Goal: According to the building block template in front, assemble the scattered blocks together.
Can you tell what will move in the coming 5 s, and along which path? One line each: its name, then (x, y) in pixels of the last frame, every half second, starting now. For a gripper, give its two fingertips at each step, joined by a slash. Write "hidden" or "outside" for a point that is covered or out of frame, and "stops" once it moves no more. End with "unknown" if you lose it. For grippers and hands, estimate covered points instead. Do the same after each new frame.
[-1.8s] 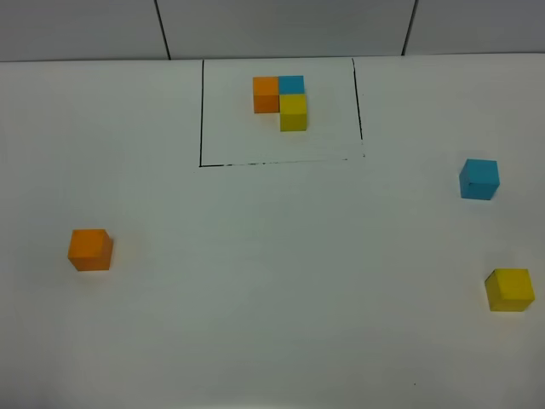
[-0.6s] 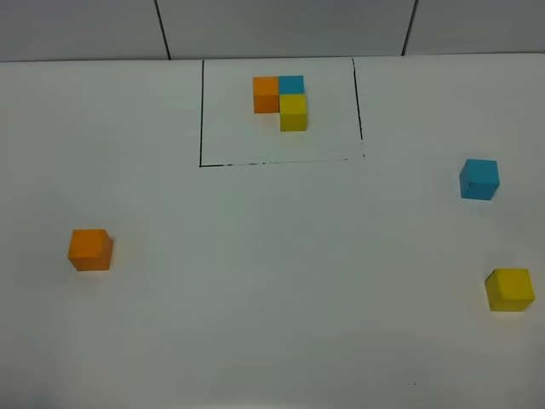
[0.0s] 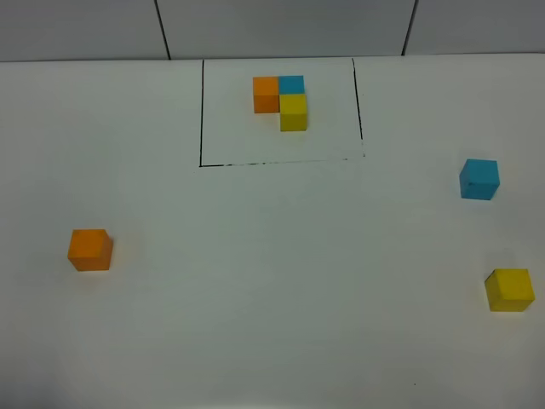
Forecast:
orange cube: (90, 250) (90, 250) (90, 250) (90, 250) (90, 250) (90, 250) (90, 250) (92, 249) (161, 221) (231, 205) (275, 199)
left gripper: outside outside (9, 243)/(0, 245) (67, 245)/(12, 247) (101, 251)/(22, 253) (112, 256)/(37, 259) (115, 261)/(54, 264) (109, 262)/(66, 260) (176, 236)/(146, 222) (237, 226)/(225, 199) (273, 225)/(273, 190)

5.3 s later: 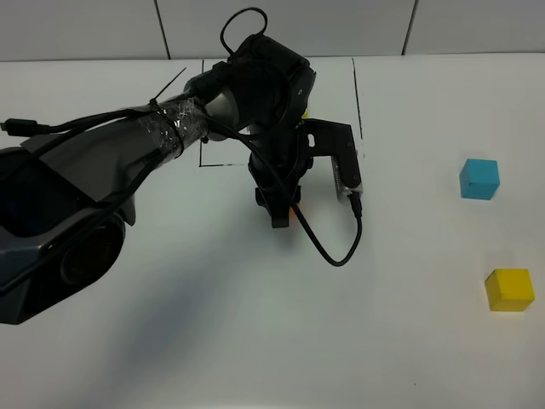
left gripper: (280, 227)/(281, 191) (282, 233)/(283, 195) (282, 233)/(283, 195) (284, 232)/(284, 190) (288, 212)/(287, 165) (283, 165)/(271, 127) (218, 129)/(188, 101) (107, 106)/(59, 80) (29, 141)/(8, 127) outside outside

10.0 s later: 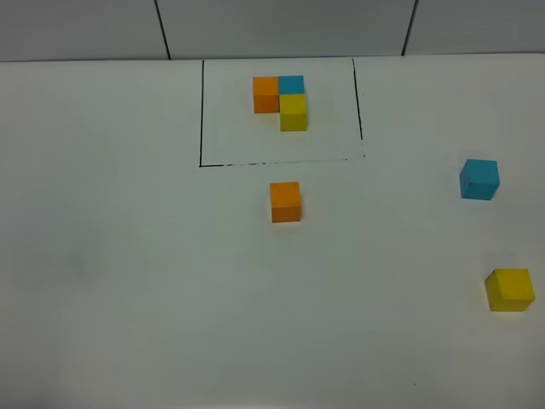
blue cube: (479, 179) (479, 179) (479, 179) (479, 179) (479, 179) (479, 179) (475, 182) (464, 190) (404, 194) (347, 194) (324, 197)
right gripper: outside outside outside (482, 185)/(543, 187) (454, 169)/(533, 166) (453, 176)/(529, 174) (452, 193)/(517, 186) (446, 203)/(491, 185) (405, 220)/(416, 189) (360, 222)/(353, 187) (338, 224)/(332, 189)

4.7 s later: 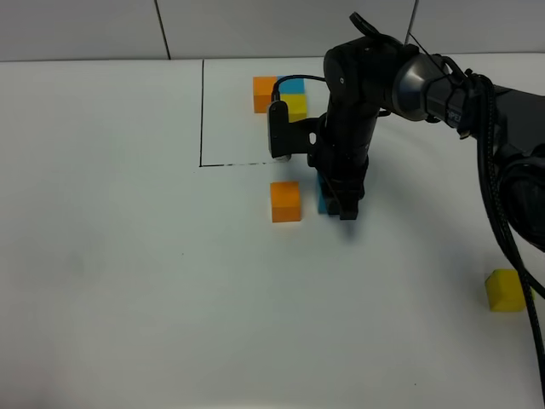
blue cube: (333, 193) (319, 199) stops
yellow cube: (509, 290) (509, 290) (509, 290) (509, 290) (509, 290) (509, 290) (509, 290) (509, 290) (509, 290) (509, 290) (486, 289)
right gripper: (347, 218)/(340, 184) (334, 227)/(328, 191) (330, 225)/(325, 190) (328, 225)/(324, 189) (328, 225)/(324, 189) (371, 216)/(390, 180) (414, 208)/(456, 170) (454, 257)/(511, 240) (476, 289)/(543, 285) (472, 295)/(543, 294) (456, 297)/(518, 295)

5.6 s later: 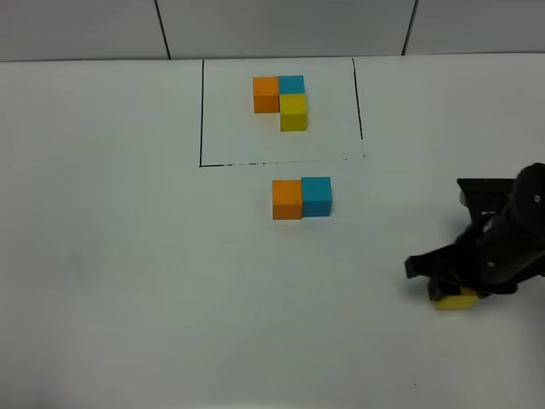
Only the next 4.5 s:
yellow cube: (456, 288) (367, 263) (324, 247) (320, 239) (320, 232) (319, 225) stops
right gripper: (435, 298)/(482, 296) (348, 273)/(391, 269) (305, 258)/(345, 254) (301, 251)/(340, 247) (301, 244)/(340, 240) (301, 237)/(339, 233) (301, 234)/(339, 231) (301, 233)/(340, 230) (296, 232)/(344, 227) (280, 224)/(355, 216)

